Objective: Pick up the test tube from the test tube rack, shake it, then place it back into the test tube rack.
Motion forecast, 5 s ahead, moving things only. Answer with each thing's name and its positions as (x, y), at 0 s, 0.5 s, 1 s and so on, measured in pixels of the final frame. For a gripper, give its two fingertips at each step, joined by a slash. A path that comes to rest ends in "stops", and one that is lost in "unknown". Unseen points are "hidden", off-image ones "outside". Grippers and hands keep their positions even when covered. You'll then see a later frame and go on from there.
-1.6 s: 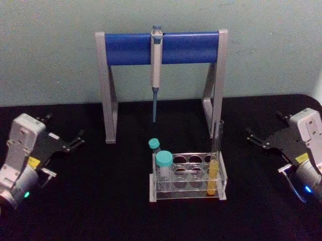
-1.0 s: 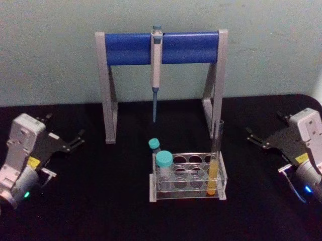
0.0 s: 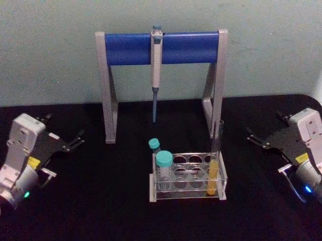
robot's right gripper: (250, 129)/(278, 113) (253, 127)/(281, 111) (254, 128)/(282, 112) (252, 139)/(279, 119) (232, 155)/(254, 132) (220, 145)/(238, 127) (216, 144)/(231, 129) (215, 146)/(228, 130) (212, 146)/(224, 130) (210, 143)/(222, 127) (209, 144)/(221, 128)

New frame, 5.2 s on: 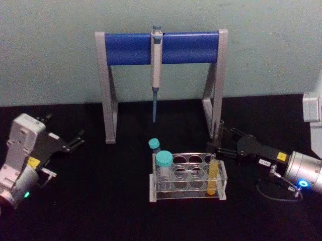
glass test tube with orange liquid: (215, 158) (215, 158) (216, 157) (216, 156) (217, 156) (217, 151) (217, 147) (215, 134) (213, 119) (210, 104) (203, 107)
robot's right gripper: (209, 144)/(221, 128) (210, 141)/(219, 129) (214, 138)/(217, 134) (214, 138)/(217, 134) (214, 137)/(217, 133) (213, 136)/(216, 132) (215, 130)/(218, 125) (215, 117)/(218, 113) (215, 97)/(219, 93) (209, 87)/(213, 82) (199, 86)/(203, 82)

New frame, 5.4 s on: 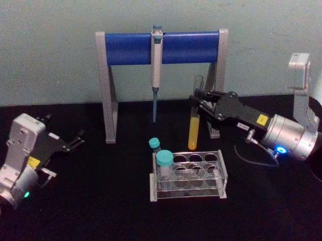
glass test tube with orange liquid: (196, 112) (209, 123) (213, 114) (201, 111) (199, 116) (210, 119) (207, 115) (197, 115) (200, 124) (209, 121) (208, 112)
robot's right gripper: (193, 96)/(196, 91) (208, 106)/(211, 101) (211, 96)/(215, 91) (198, 93)/(202, 88) (192, 103)/(196, 98) (209, 108)/(212, 103) (205, 97)/(209, 92) (191, 97)/(194, 91) (196, 110)/(199, 104) (207, 106)/(211, 101) (204, 94)/(208, 88)

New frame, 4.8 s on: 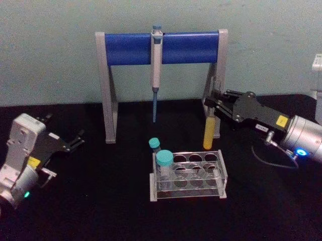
glass test tube with orange liquid: (212, 112) (203, 110) (201, 111) (204, 112) (209, 119) (215, 127) (217, 133) (217, 138) (216, 143) (215, 149) (214, 154)
robot's right gripper: (209, 96)/(213, 90) (200, 95)/(203, 89) (198, 95)/(201, 90) (201, 95)/(204, 89) (209, 102)/(212, 96) (214, 112)/(217, 106) (215, 118)/(218, 112) (215, 123)/(218, 117) (213, 129)/(216, 123) (211, 135)/(214, 130) (210, 140)/(213, 134)

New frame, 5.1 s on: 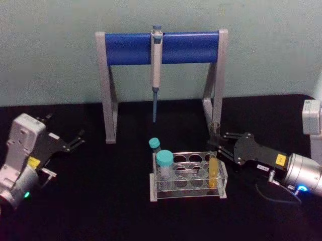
robot's right gripper: (210, 141)/(213, 135) (209, 144)/(212, 139) (209, 144)/(212, 138) (208, 144)/(212, 137) (205, 150)/(214, 132) (204, 154)/(216, 129) (204, 154)/(216, 129) (207, 139)/(222, 115) (235, 93)/(260, 75) (258, 100)/(288, 93) (257, 121)/(285, 117)

